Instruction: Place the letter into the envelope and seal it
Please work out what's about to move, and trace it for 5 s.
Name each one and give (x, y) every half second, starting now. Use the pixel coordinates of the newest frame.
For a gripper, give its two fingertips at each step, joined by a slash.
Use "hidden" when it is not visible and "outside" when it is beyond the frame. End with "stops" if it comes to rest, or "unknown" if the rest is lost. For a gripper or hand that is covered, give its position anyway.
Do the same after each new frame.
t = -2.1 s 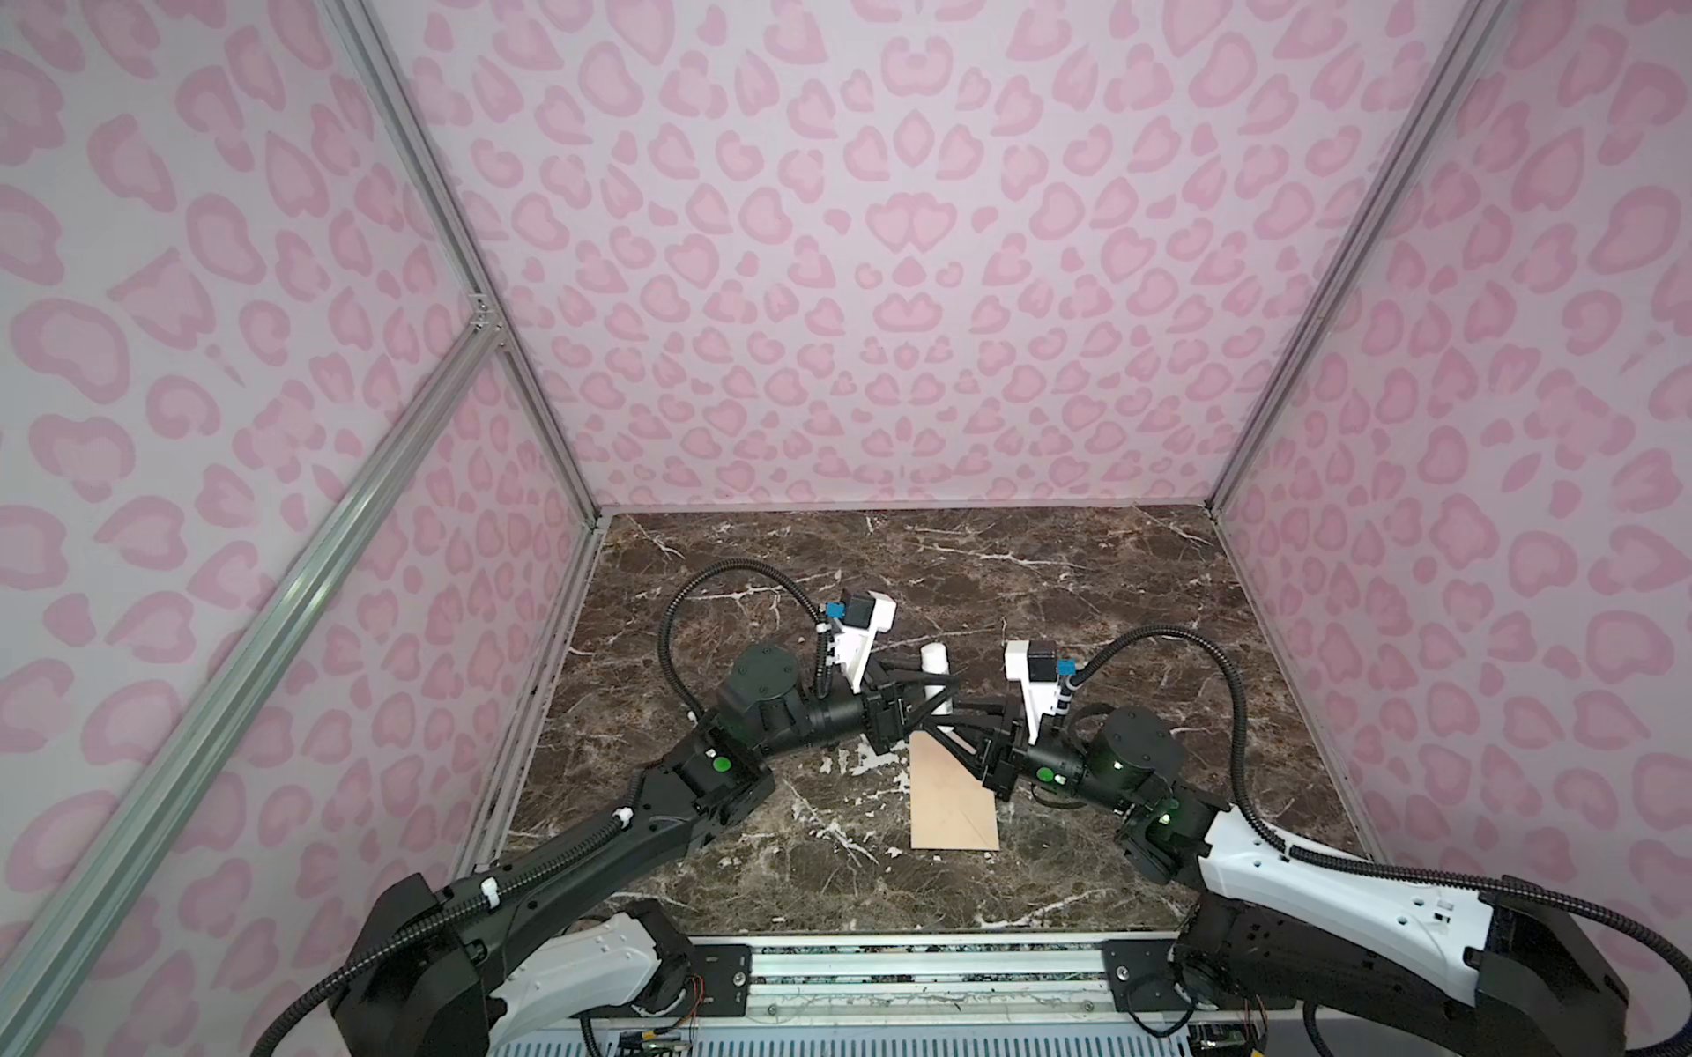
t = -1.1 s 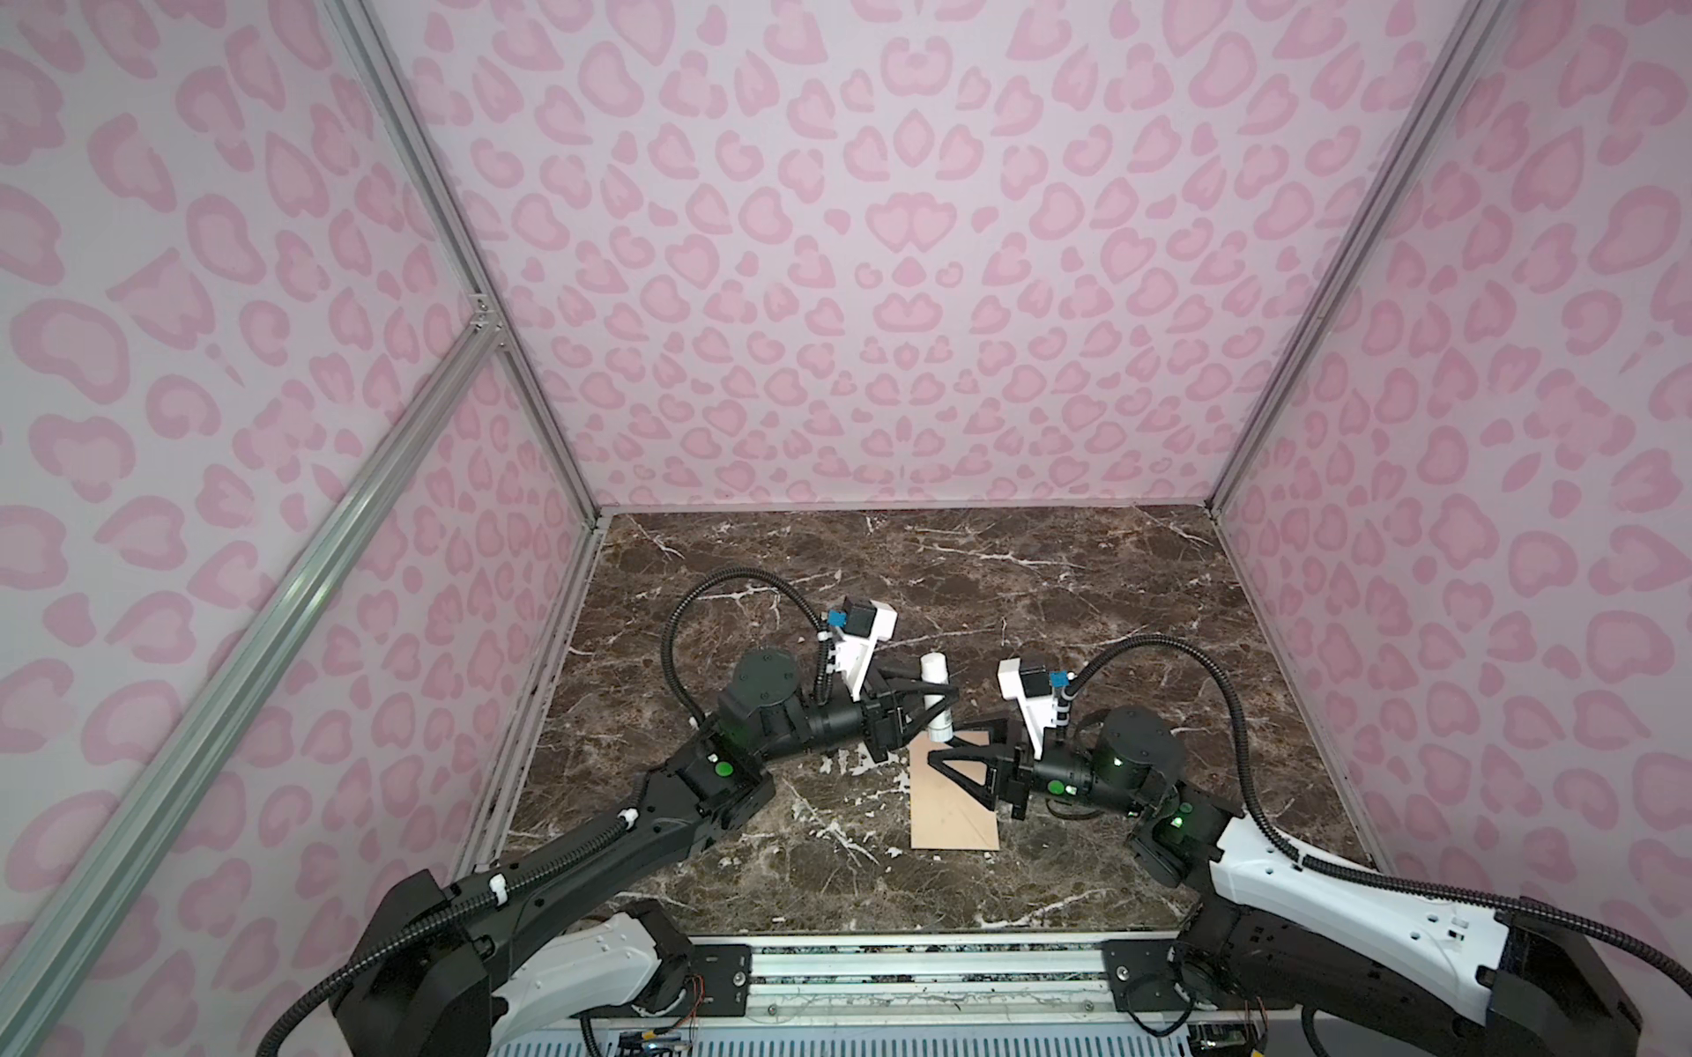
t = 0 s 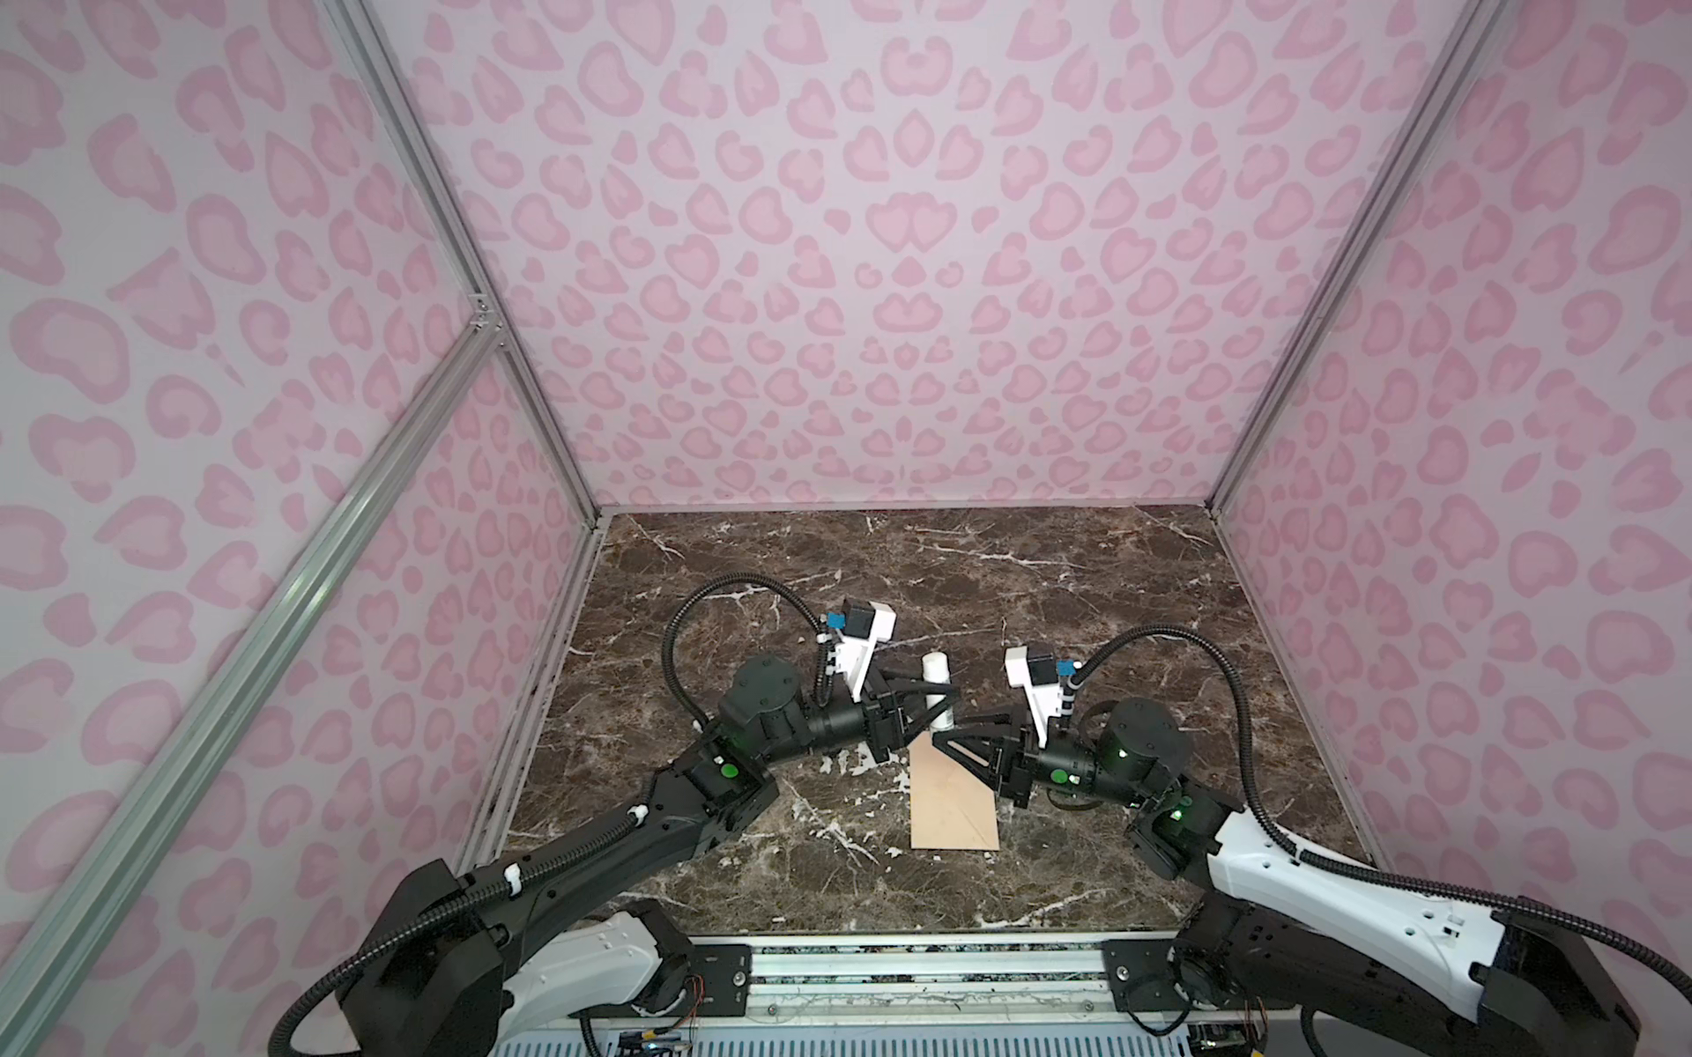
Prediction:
white glue stick: (941, 698) (944, 692) (947, 680) (942, 675) (918, 663) (935, 694) (941, 705) (938, 691) (934, 677) (922, 667) (896, 661)
robot's left gripper: (952, 683)/(959, 693) (951, 676)/(961, 685) (949, 664)/(962, 670) (941, 656)/(955, 659) (912, 645)/(926, 649) (951, 688)/(959, 698) (954, 692)/(961, 704) (951, 682)/(959, 693) (941, 655)/(954, 661) (940, 649)/(954, 654) (892, 641)/(905, 644)
robot's right gripper: (934, 736)/(937, 726) (945, 723)/(951, 714) (942, 713)/(953, 704) (940, 703)/(955, 694) (972, 711)/(1001, 690) (945, 745)/(957, 712) (937, 753)/(940, 729) (936, 736)/(939, 723) (928, 711)/(939, 700) (933, 706)/(949, 695) (969, 718)/(992, 700)

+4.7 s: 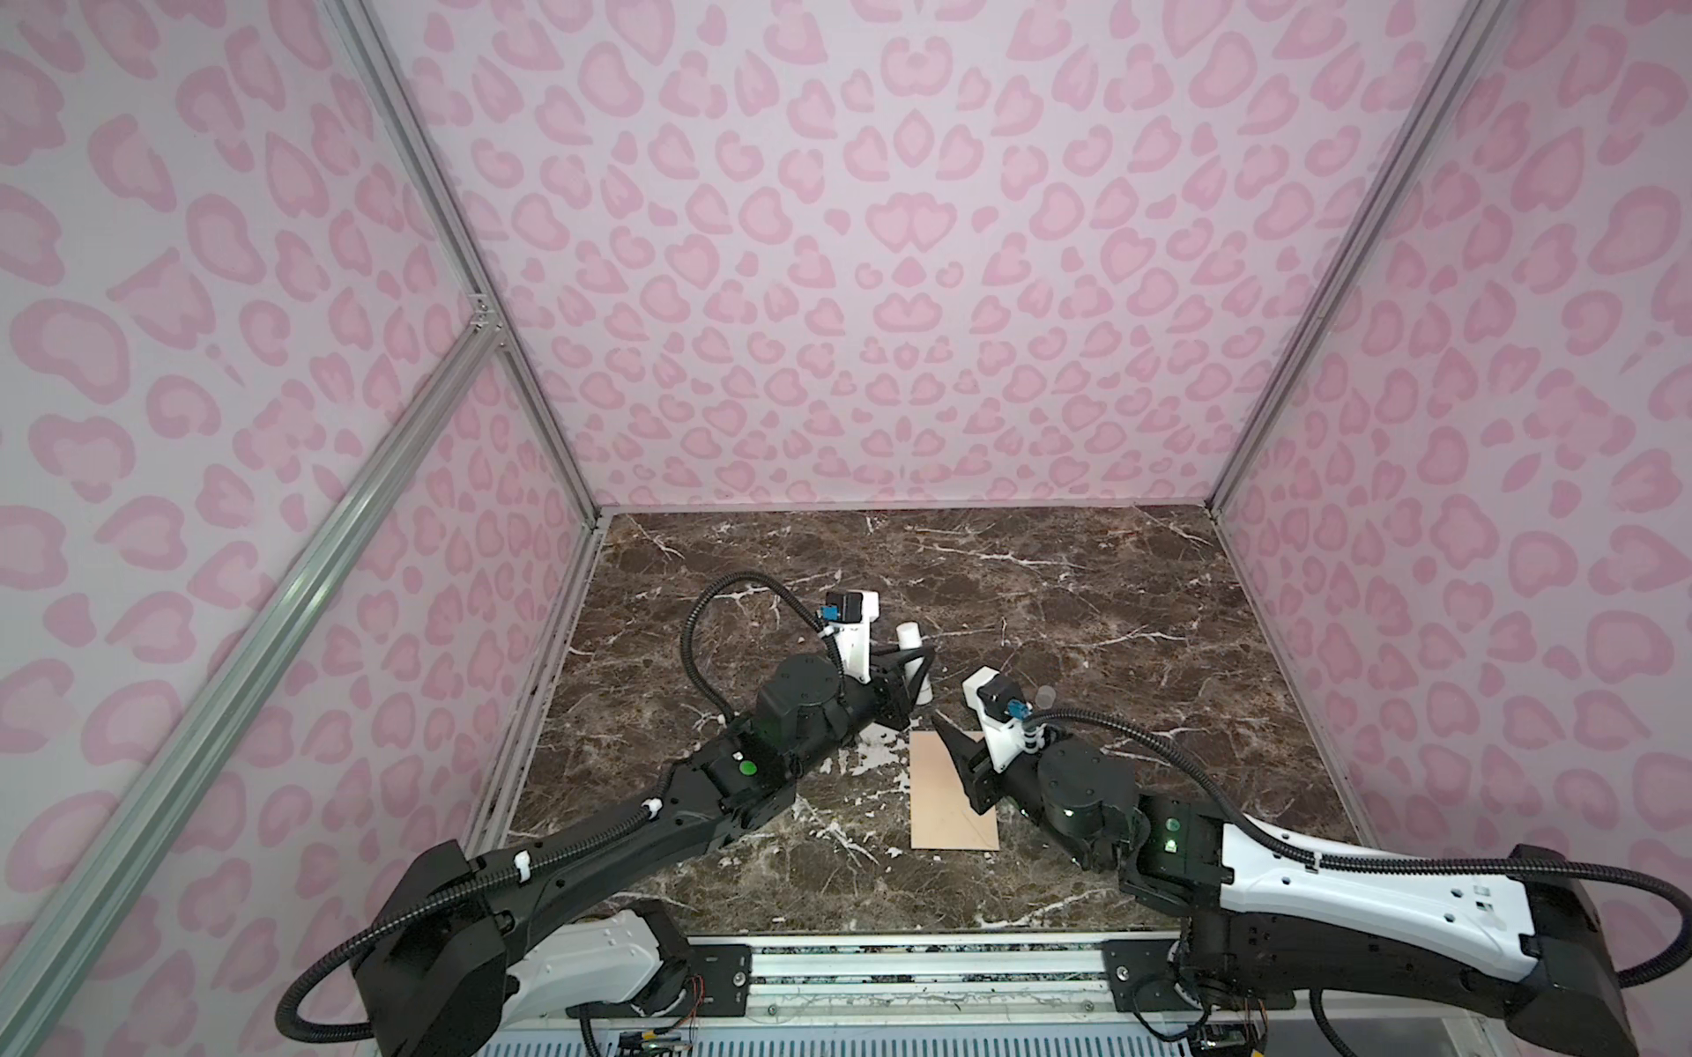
robot's left gripper: (919, 647)/(934, 650) (902, 645)/(914, 650) (945, 663)/(951, 671) (952, 667)/(957, 675) (957, 670)/(962, 679) (955, 660)/(964, 669) (938, 654)/(949, 662) (927, 651)/(940, 657) (905, 642)/(917, 648) (942, 667)/(948, 678) (949, 670)/(953, 682)

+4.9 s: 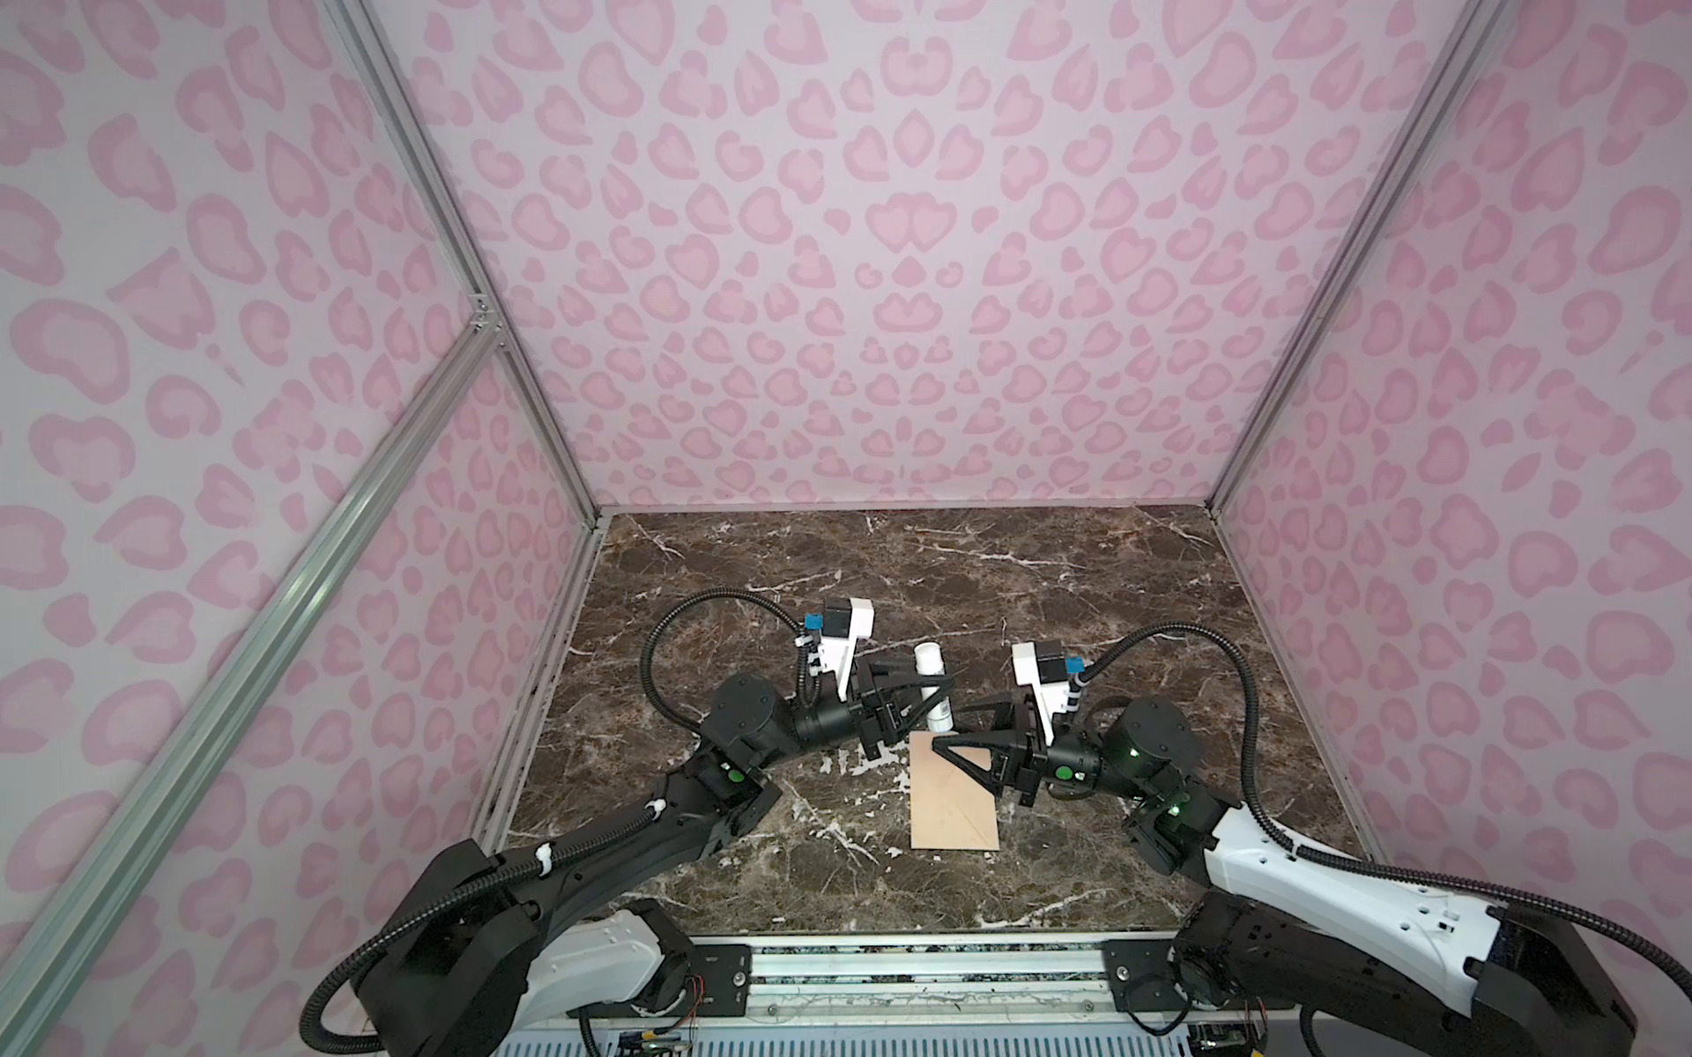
robot's left gripper: (947, 670)/(952, 681) (949, 671)/(953, 682) (940, 665)/(948, 676) (942, 662)/(951, 671) (938, 649)/(948, 656) (933, 649)/(945, 656) (903, 651)/(916, 655) (932, 664)/(942, 673) (949, 665)/(957, 674) stops
robot's right gripper: (934, 742)/(936, 716) (937, 731)/(938, 718) (934, 723)/(938, 714) (931, 721)/(942, 710) (931, 705)/(945, 695) (929, 705)/(945, 694) (945, 750)/(971, 718) (952, 727)/(969, 701) (943, 726)/(950, 704) stops

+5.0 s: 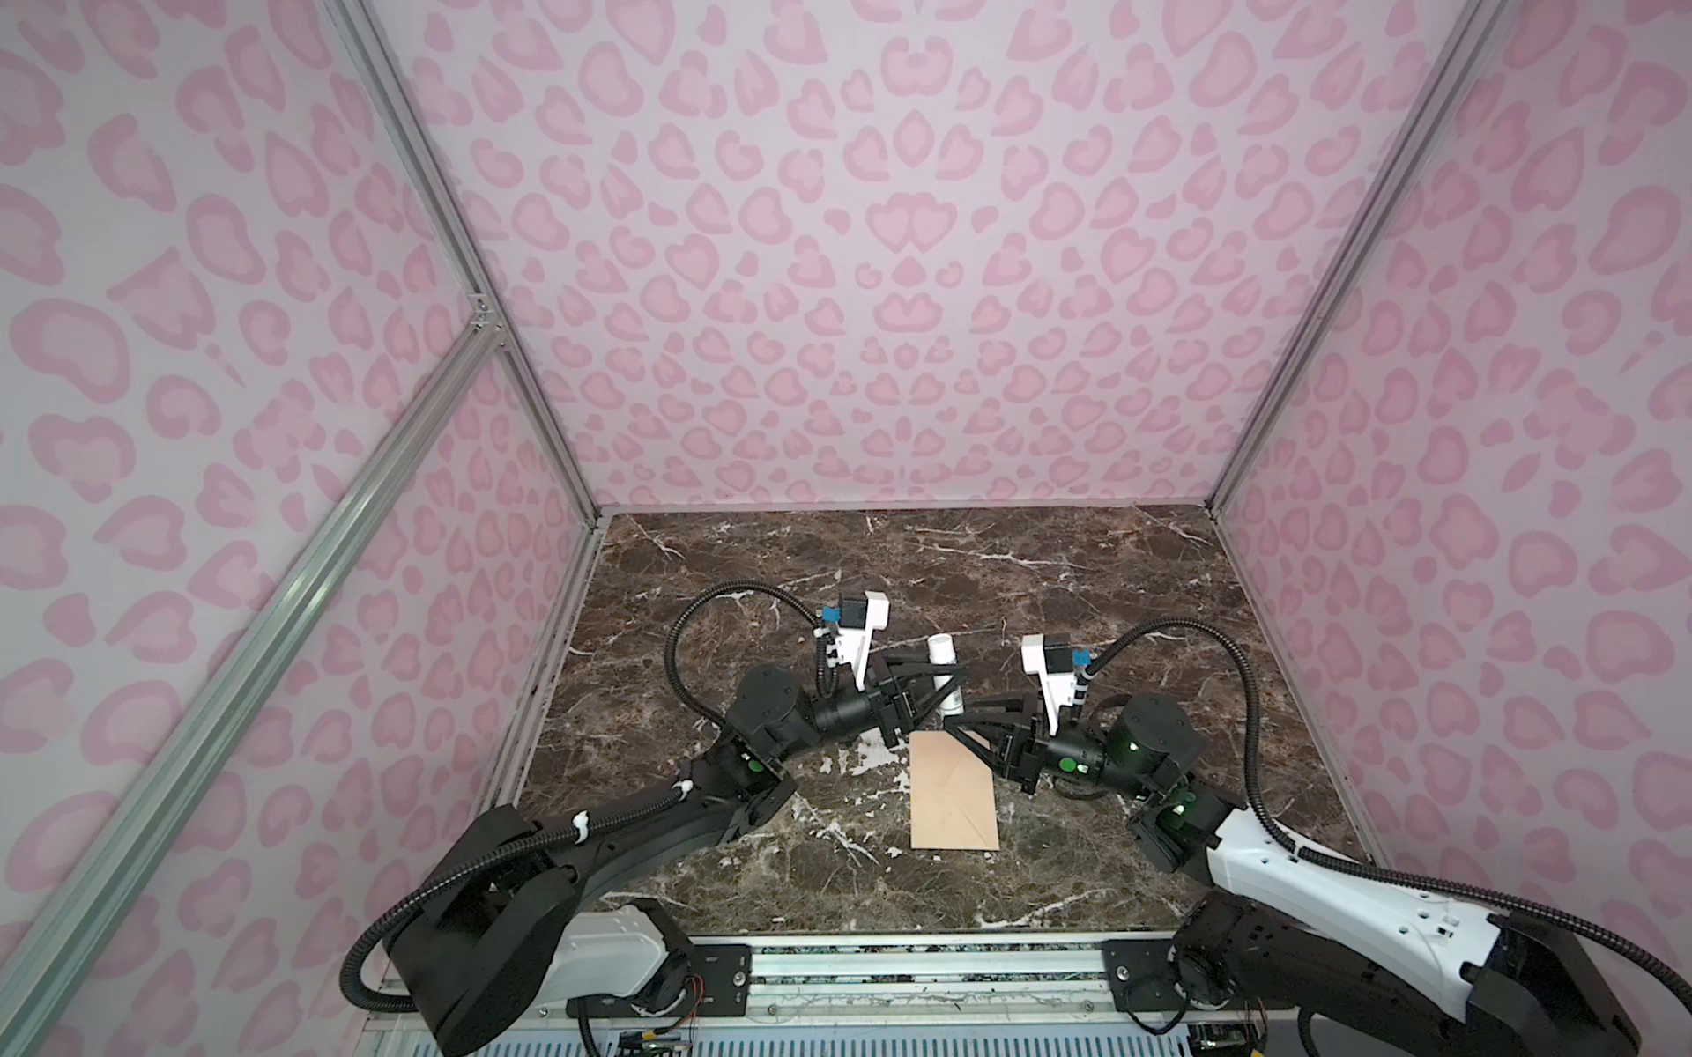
white glue stick: (947, 679) (947, 671) (941, 676) (917, 676) (902, 667) (921, 670) (930, 671) (928, 672) (920, 675) (920, 678) (905, 671)
robot's left gripper: (959, 662)/(965, 671) (956, 654)/(965, 663) (948, 657)/(958, 666) (931, 654)/(944, 660) (899, 643)/(911, 647) (932, 651)/(939, 657) (938, 653)/(944, 660) (940, 655)/(945, 662) (927, 659)/(936, 667) (928, 658)/(938, 665) (913, 649)/(925, 655)
robot's right gripper: (944, 721)/(948, 708) (941, 713)/(947, 703) (940, 717)/(953, 707) (930, 718)/(956, 699) (962, 722)/(988, 698) (936, 719)/(944, 696) (933, 714)/(935, 697) (933, 710)/(935, 700) (927, 713)/(933, 704) (926, 714)/(937, 703) (909, 712)/(928, 696)

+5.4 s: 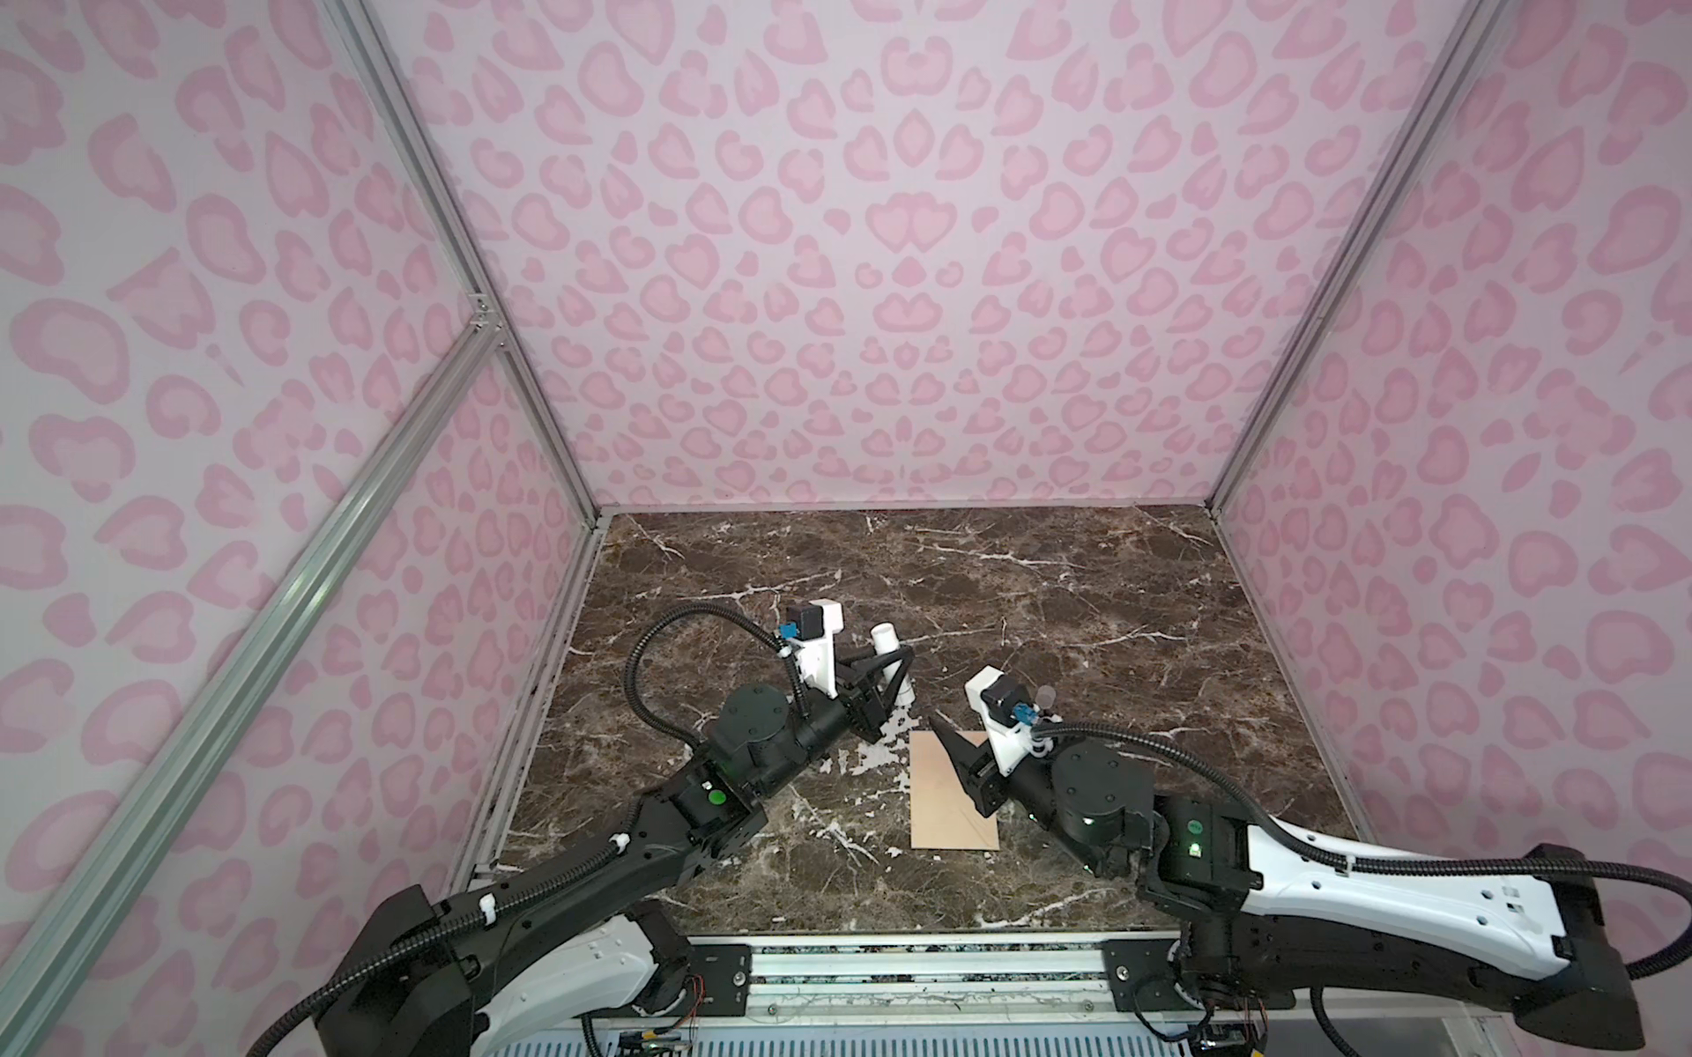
white glue stick: (894, 666) (917, 671) (931, 676) (934, 678) (938, 677) (941, 674) (923, 667) (904, 661) (901, 661) (923, 669) (928, 671)
robot's left gripper: (897, 646)/(910, 651) (928, 653)/(937, 661) (945, 659)/(952, 669) (948, 661)/(954, 670) (950, 662)/(956, 671) (948, 654)/(957, 663) (956, 658)/(965, 667) (917, 646)/(929, 652) (910, 643)/(919, 649) (934, 652)/(940, 659) (939, 653)/(944, 661)
robot's right gripper: (932, 717)/(965, 690) (955, 712)/(972, 690) (938, 733)/(942, 709) (935, 727)/(938, 710) (936, 719)/(938, 708) (940, 716)/(947, 706) (949, 722)/(960, 711) (960, 709)/(987, 686) (969, 706)/(987, 686) (938, 722)/(946, 697) (934, 715)/(938, 698)

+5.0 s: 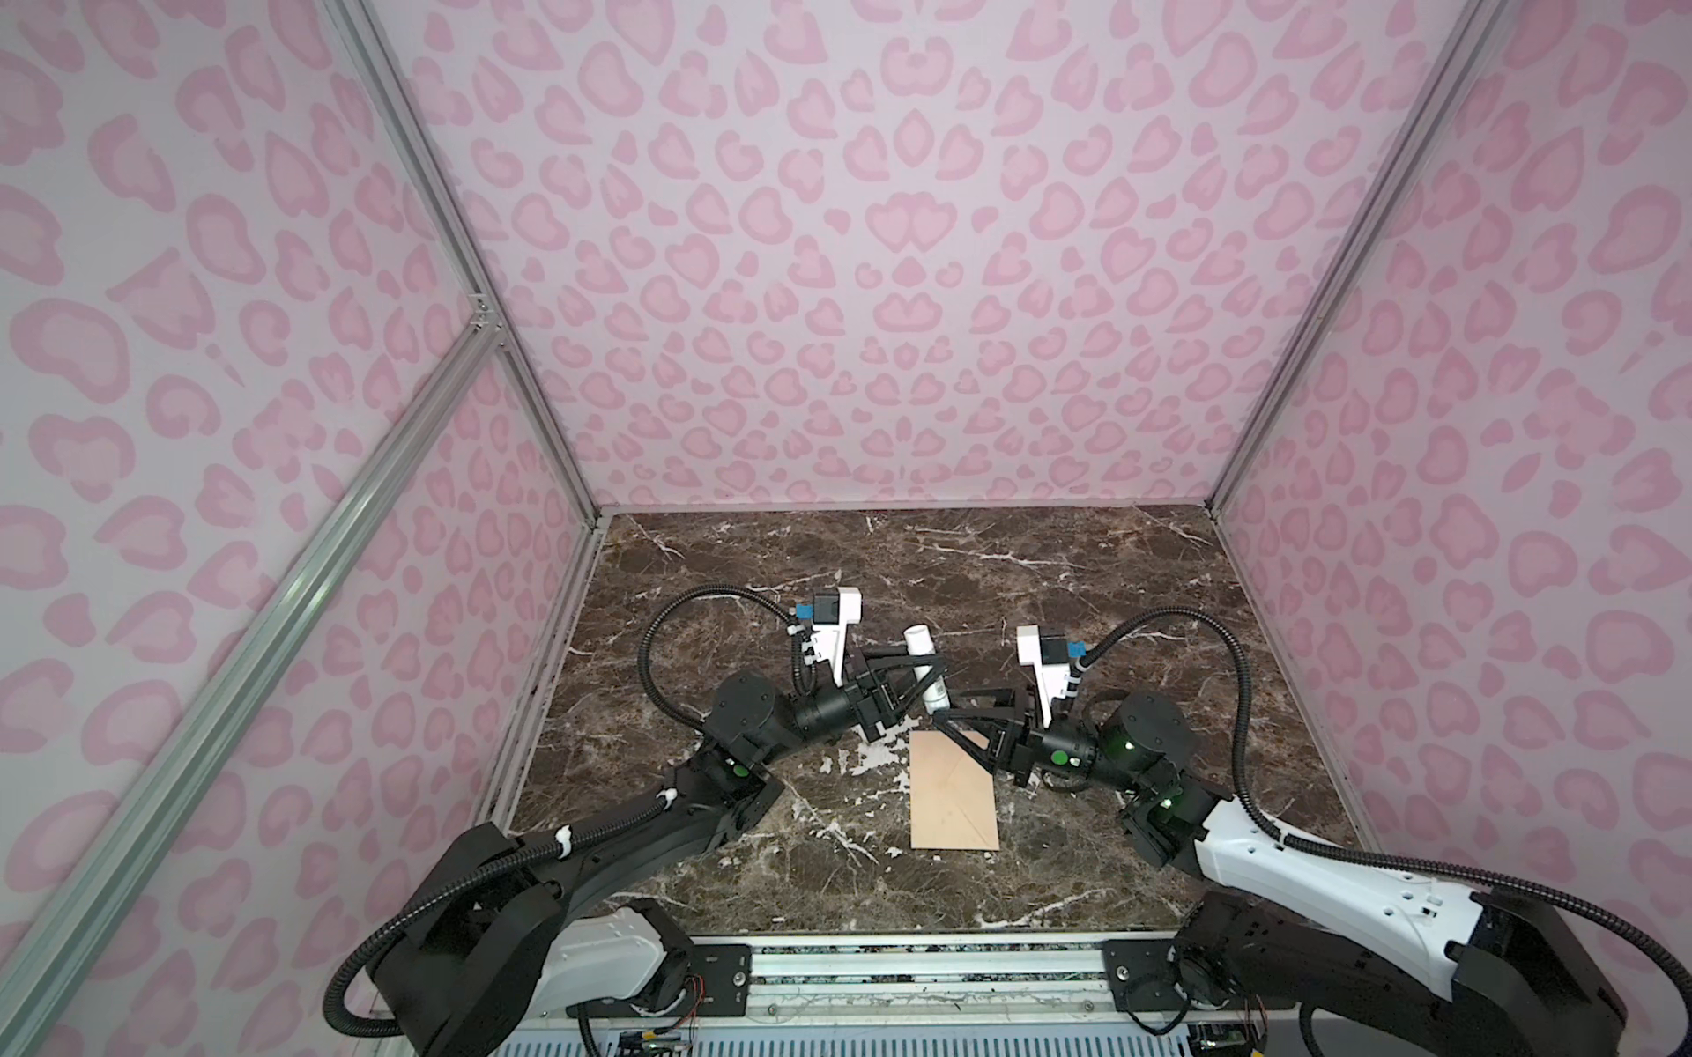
robot's left gripper: (939, 653)/(944, 661) (940, 653)/(945, 661) (939, 651)/(947, 659) (938, 651)/(946, 659) (919, 652)/(932, 658) (899, 643)/(912, 649) (935, 659)/(944, 667) (941, 661)/(950, 669) (939, 657)/(948, 665) (934, 653)/(945, 661) (921, 655)/(933, 663)
robot's right gripper: (934, 715)/(938, 698) (934, 710)/(937, 699) (931, 710)/(937, 701) (927, 712)/(939, 701) (909, 716)/(928, 699) (966, 701)/(991, 680) (935, 728)/(946, 702) (927, 721)/(932, 706) (926, 712)/(930, 703) (924, 711)/(932, 701) (956, 711)/(977, 691)

